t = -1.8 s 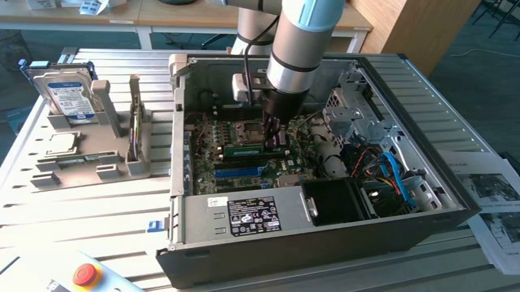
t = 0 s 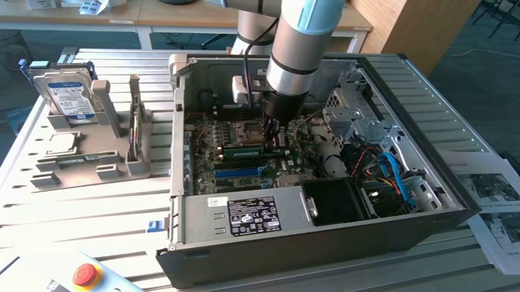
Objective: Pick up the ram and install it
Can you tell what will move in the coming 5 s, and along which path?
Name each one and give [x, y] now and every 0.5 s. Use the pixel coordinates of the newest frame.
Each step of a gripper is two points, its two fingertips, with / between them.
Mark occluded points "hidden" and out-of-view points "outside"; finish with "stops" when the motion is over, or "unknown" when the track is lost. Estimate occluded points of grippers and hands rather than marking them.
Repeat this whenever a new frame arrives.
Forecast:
gripper: [265, 152]/[266, 152] [265, 151]/[266, 154] [265, 149]/[266, 155] [265, 149]/[266, 155] [266, 146]/[267, 152] [267, 141]/[268, 147] [267, 137]/[269, 143] [268, 133]/[270, 139] [269, 128]/[271, 134] [270, 123]/[272, 129] [271, 119]/[273, 125]

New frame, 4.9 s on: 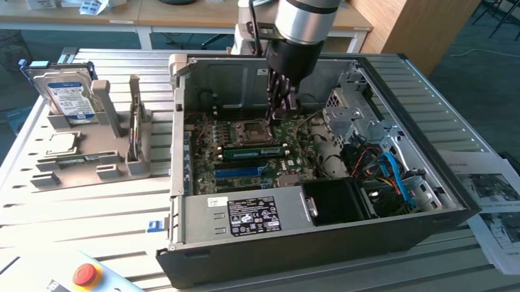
gripper: [271, 120]/[273, 126] [271, 119]/[273, 125] [271, 119]/[273, 125] [271, 119]/[273, 125] [272, 122]/[272, 122] [272, 122]/[272, 122] [274, 122]/[274, 122] [281, 121]/[281, 121] [286, 121]/[286, 121] [291, 121]/[291, 121] [291, 121]/[291, 121]

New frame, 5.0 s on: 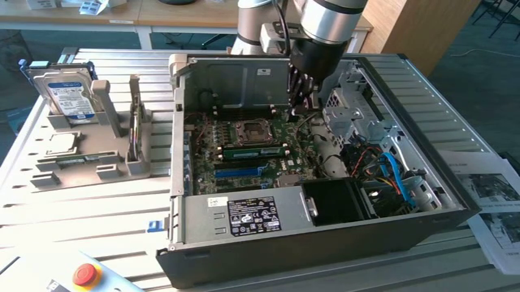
gripper: [291, 121]/[291, 121] [291, 122]/[291, 122] [291, 123]/[291, 123] [291, 125]/[291, 125] [290, 127]/[290, 127] [289, 129]/[289, 130] [289, 132]/[289, 132] [288, 134]/[288, 134] [288, 136]/[288, 136] [287, 138]/[287, 138] [286, 140]/[286, 140]

